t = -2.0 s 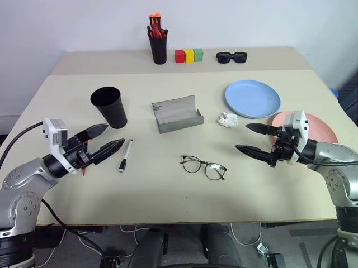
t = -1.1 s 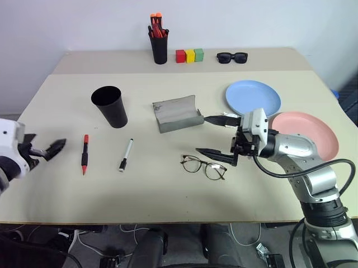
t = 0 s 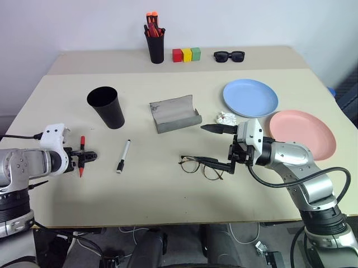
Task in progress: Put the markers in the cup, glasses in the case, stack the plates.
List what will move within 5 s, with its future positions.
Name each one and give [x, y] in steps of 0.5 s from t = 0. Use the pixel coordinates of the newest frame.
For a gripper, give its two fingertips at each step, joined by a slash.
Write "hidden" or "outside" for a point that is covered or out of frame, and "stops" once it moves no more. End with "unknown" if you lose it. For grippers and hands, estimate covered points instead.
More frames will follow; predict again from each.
red and black pen: [82, 156] [80, 155] [46, 73] [71, 44] [99, 78] [112, 108] [113, 107] [114, 106] [116, 106] stops
white marker with black cap: [124, 156] [124, 156] [128, 154] [126, 156] [124, 156] [124, 156] [125, 156] [126, 156] [128, 155] [131, 155] [130, 112]
left gripper: [82, 155]/[97, 155] [81, 157]/[84, 159] [49, 80]/[53, 82] [74, 52]/[79, 53] [92, 74]/[103, 76] [81, 76]/[109, 80] [106, 90]/[129, 94] [119, 133]/[139, 136] [120, 160]/[133, 162] [128, 160]/[132, 161] [127, 121]/[131, 123]
right gripper: [200, 127]/[193, 157] [201, 126]/[193, 156] [208, 114]/[201, 143] [212, 108]/[201, 135] [214, 108]/[202, 134] [214, 108]/[202, 135] [218, 115]/[207, 141] [221, 124]/[214, 152] [222, 130]/[215, 158] [222, 129]/[215, 156] [222, 120]/[214, 148]

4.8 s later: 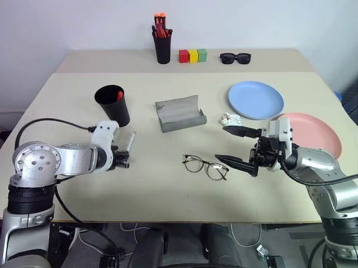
white marker with black cap: [128, 149] [133, 58] [109, 61] [86, 63] hidden hidden hidden hidden hidden hidden hidden
gray glasses case: [181, 114] [181, 114] [179, 114] [177, 114] [177, 114] [176, 114] [176, 114] [177, 116] stops
left gripper: [125, 154]/[129, 155] [130, 73]/[135, 75] [109, 74]/[114, 76] [90, 74]/[95, 75] [78, 80]/[106, 84] [149, 74]/[170, 87] [162, 101]/[179, 112] [175, 120]/[182, 125] [172, 117]/[181, 122] [170, 113]/[181, 119] [174, 115]/[183, 120]
right gripper: [223, 128]/[215, 156] [222, 109]/[212, 135] [222, 108]/[211, 134] [222, 107]/[210, 132] [222, 108]/[210, 134] [222, 110]/[211, 135] [223, 111]/[211, 137] stops

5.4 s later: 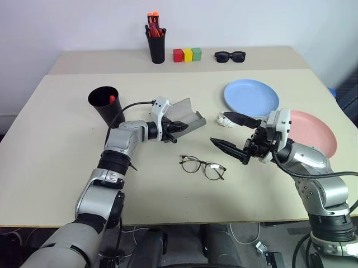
gray glasses case: [180, 119] [176, 126] [175, 126] [177, 126] [175, 128] [171, 132] [173, 135] [170, 136] [173, 135] stops
left gripper: [185, 124]/[189, 126] [173, 129]/[177, 133] [175, 114]/[184, 125] [178, 125]/[184, 133] [173, 138]/[177, 142] [167, 142]/[170, 147] [171, 141]/[172, 152] [164, 135]/[164, 155] [142, 144]/[146, 169] [138, 147]/[143, 174] [139, 147]/[143, 174]
right gripper: [223, 113]/[210, 138] [222, 114]/[209, 139] [222, 115]/[209, 140] [222, 115]/[209, 140] [222, 114]/[209, 140] [222, 115]/[209, 140] [222, 116]/[209, 141] [215, 123]/[205, 150] [207, 141]/[200, 167] [204, 154]/[200, 168] [205, 156]/[203, 161]

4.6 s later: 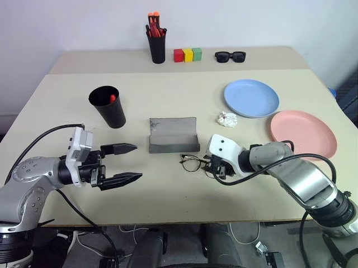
gray glasses case: [173, 135] [173, 135] [172, 135] [172, 135] [172, 136] [172, 136] [172, 136] [173, 136] [173, 136] [174, 141] [173, 143]
thin-framed eyeglasses: [202, 166] [205, 163] [212, 166] [194, 152] [177, 138] [173, 140] [173, 141] [174, 141] [174, 141] [174, 142] hidden
left gripper: [138, 147]/[143, 174] [139, 147]/[143, 174] [136, 146]/[142, 172] [133, 144]/[139, 169] [129, 142]/[136, 166] [130, 139]/[138, 164] [144, 123]/[150, 136] [162, 101]/[166, 104] [174, 107]/[178, 108] [180, 123]/[184, 124] [177, 117]/[185, 121]
right gripper: [204, 156]/[201, 167] [205, 156]/[204, 159] [213, 158]/[212, 161] [195, 146]/[194, 148] [178, 133]/[176, 135] [181, 112]/[170, 128] [196, 113]/[186, 136] [204, 128]/[197, 155] [204, 129]/[195, 158] [203, 126]/[194, 154] [207, 118]/[195, 143]

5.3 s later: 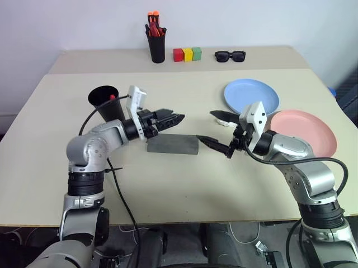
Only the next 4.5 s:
red and black pen: [112, 108] [112, 108] [113, 108] [112, 109] [107, 109] [107, 109] [106, 109] stops
pink plate: [303, 135] [303, 135] [308, 133] [315, 117] [264, 89] [246, 94] stops
crumpled white paper: [227, 119] [227, 119] [227, 119] [226, 119] [223, 118] [223, 118] [222, 118] [221, 118] [239, 80] [248, 98]
left gripper: [173, 111]/[185, 116] [165, 107]/[174, 121] [157, 108]/[161, 127] [150, 95]/[158, 110] [143, 94]/[155, 110] [142, 99]/[154, 114] [138, 99]/[151, 116] [135, 100]/[148, 117] [137, 99]/[149, 117] [135, 103]/[148, 121]
right gripper: [210, 112]/[196, 136] [247, 122]/[234, 136] [280, 133]/[271, 138] [287, 109]/[284, 112] [247, 93]/[241, 98] [235, 95]/[219, 105] [228, 104]/[216, 111] [220, 114]/[213, 117] [237, 79]/[231, 80] [247, 88]/[233, 97]

